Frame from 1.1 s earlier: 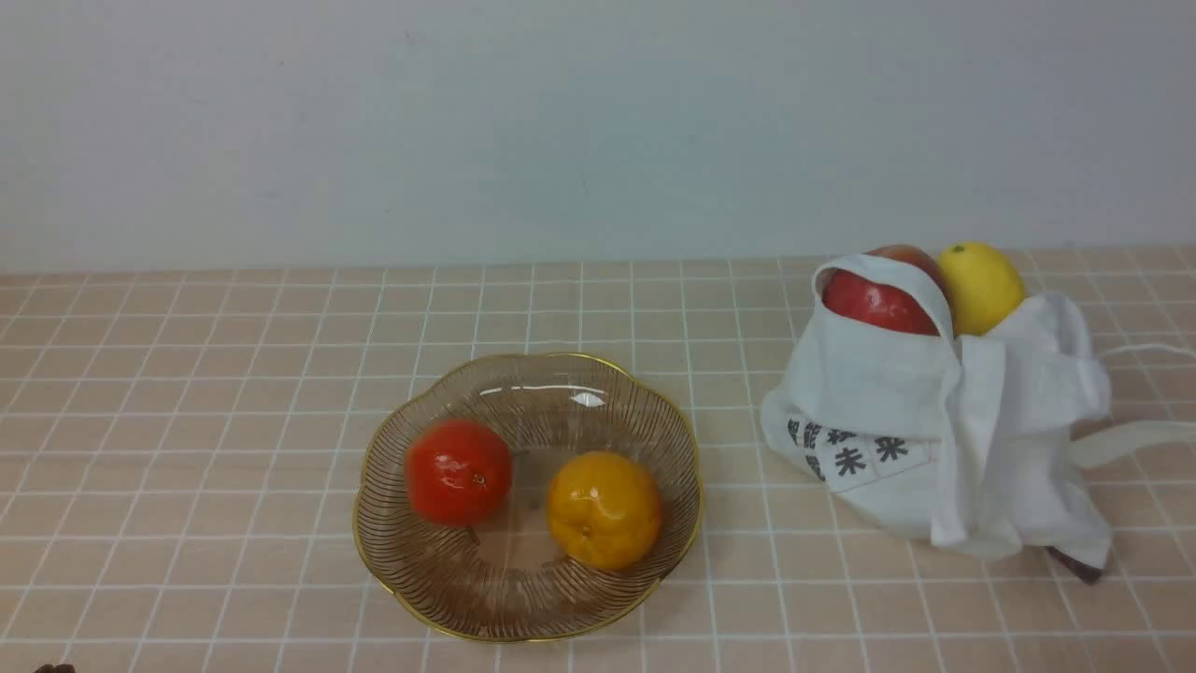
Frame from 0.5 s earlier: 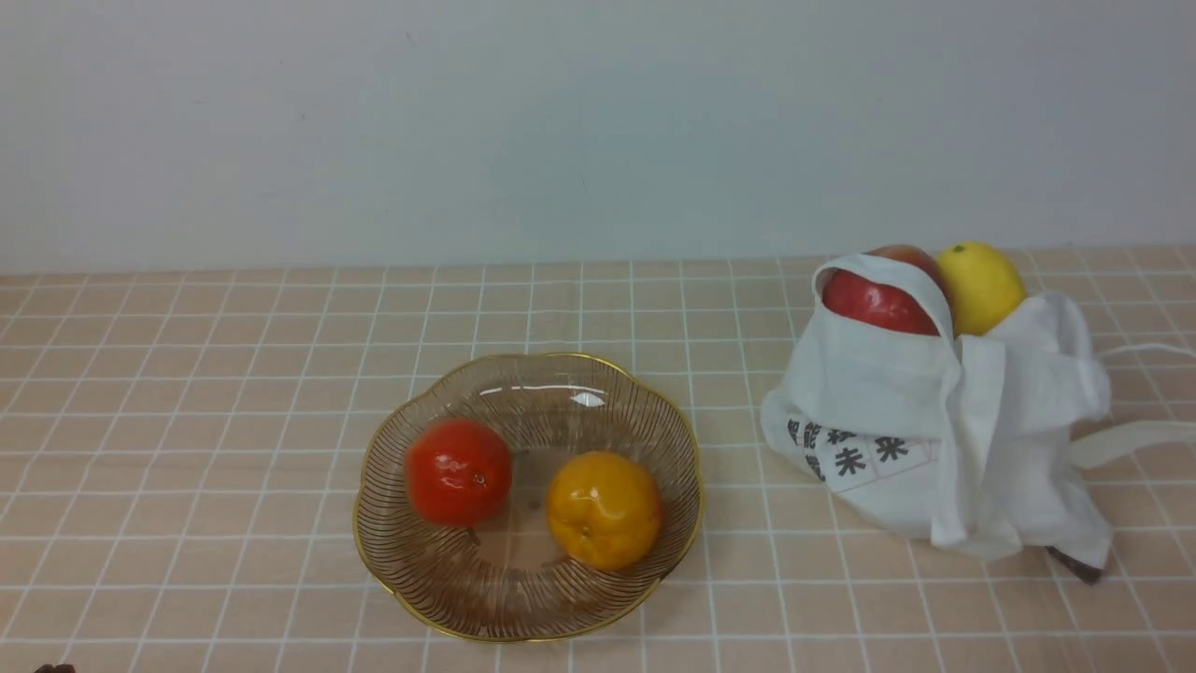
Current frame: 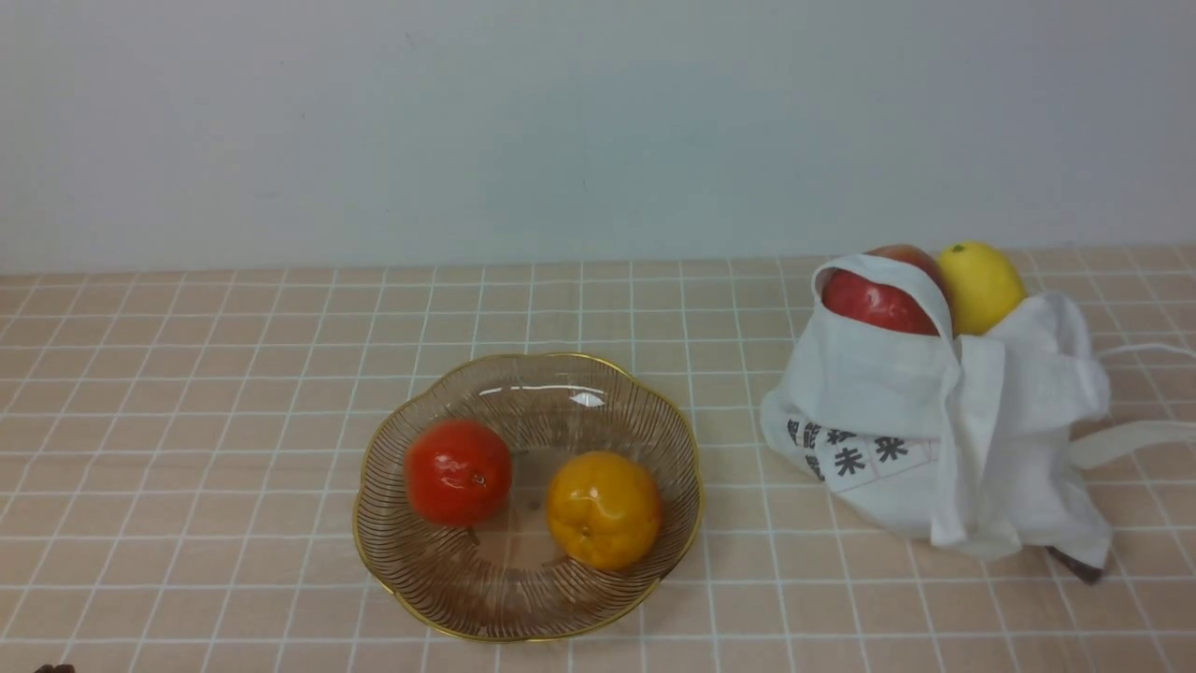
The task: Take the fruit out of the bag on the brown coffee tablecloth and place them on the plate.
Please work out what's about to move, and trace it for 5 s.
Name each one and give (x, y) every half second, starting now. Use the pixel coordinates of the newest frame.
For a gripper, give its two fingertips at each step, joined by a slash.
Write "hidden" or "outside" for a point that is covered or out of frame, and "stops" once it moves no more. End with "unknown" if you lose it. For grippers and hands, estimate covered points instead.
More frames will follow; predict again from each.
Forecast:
yellow lemon: (977, 292) (977, 292) (977, 292) (977, 292) (978, 292) (981, 293) (976, 295) (981, 274) (865, 172) (513, 467) (509, 523)
robot's right gripper: outside outside outside outside (1050, 192)/(1113, 183) (955, 261)/(1038, 251) (940, 293)/(1006, 285) (967, 235)/(1035, 226) (816, 123)/(871, 107) (465, 460)/(518, 418) (451, 493)/(513, 453)

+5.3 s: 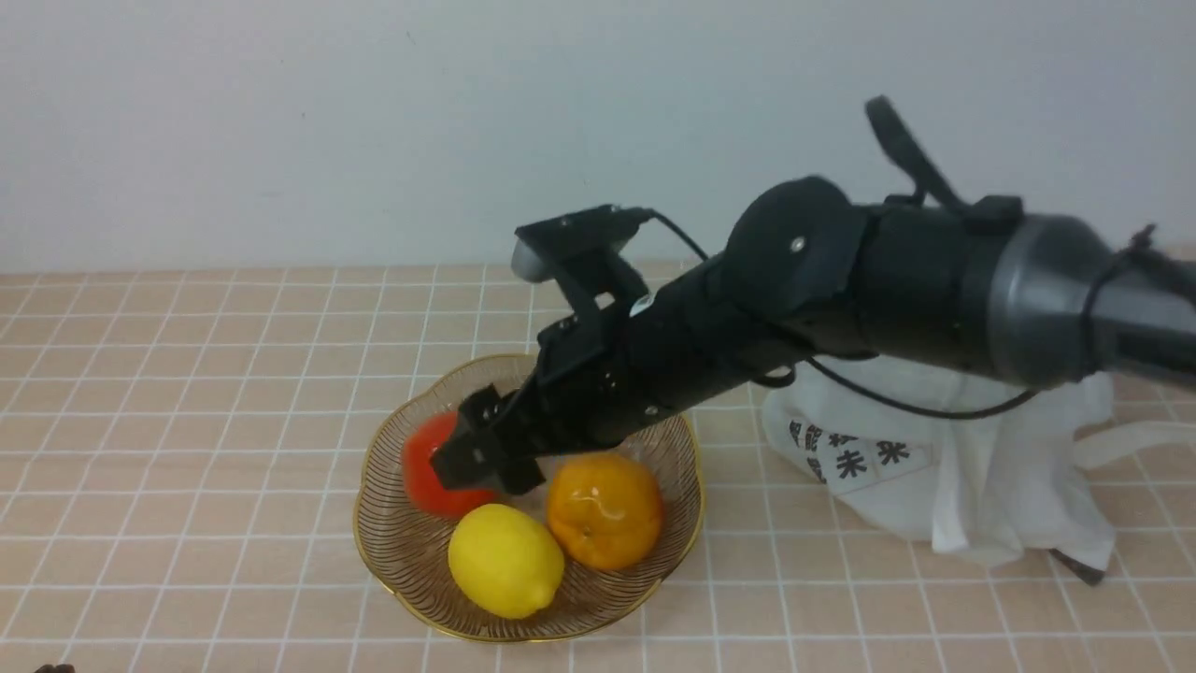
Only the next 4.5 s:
robot's right gripper: (446, 471)/(523, 424) outside outside outside outside outside stops

